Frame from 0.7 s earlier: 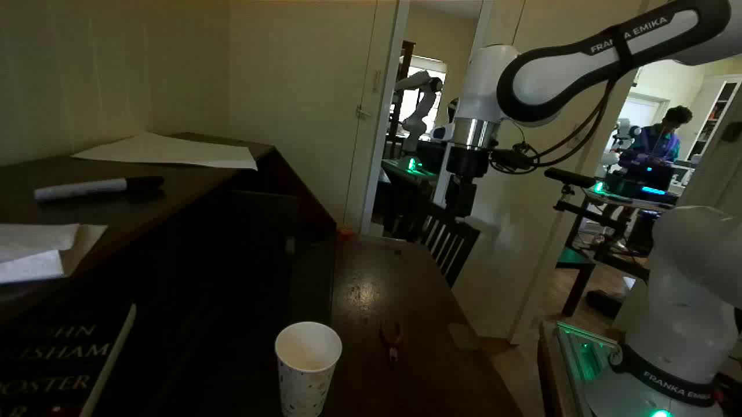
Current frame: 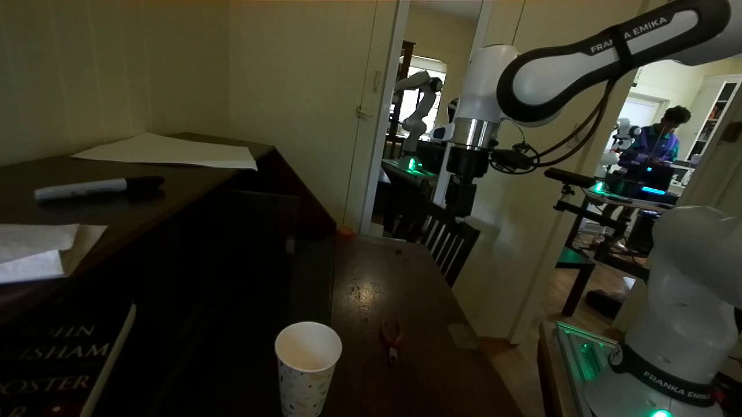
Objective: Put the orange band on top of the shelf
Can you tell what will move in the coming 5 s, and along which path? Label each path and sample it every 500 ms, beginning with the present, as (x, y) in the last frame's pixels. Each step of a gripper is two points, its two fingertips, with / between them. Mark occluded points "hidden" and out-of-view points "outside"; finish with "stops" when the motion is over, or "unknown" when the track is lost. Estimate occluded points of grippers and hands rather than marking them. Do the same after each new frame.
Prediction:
gripper: (447, 221)/(453, 232) (436, 212)/(443, 224) (402, 178)/(413, 192) (376, 178)/(389, 193) (378, 205)/(387, 218) (372, 206)/(379, 219) (363, 210)/(366, 221) (353, 219)/(355, 230) (349, 225)/(351, 237) (345, 232)/(346, 242) (344, 233)/(344, 237)

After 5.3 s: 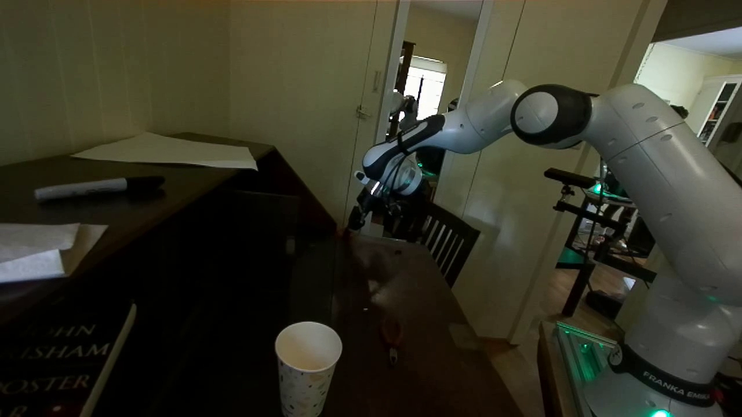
orange band: (348, 233) (364, 228) (392, 213) (434, 195) (459, 174) (425, 146) (365, 134) (311, 127) (256, 119) (218, 131) (190, 156)
gripper: (346, 235)/(347, 236) (363, 232)/(363, 233) (397, 217)/(397, 217) (443, 199)/(443, 200) (466, 179)/(467, 179) (432, 155)/(433, 155) (373, 142)/(374, 143) (322, 126)/(322, 126) (266, 123)/(266, 124) (218, 144)/(219, 145) (202, 167)/(203, 168)

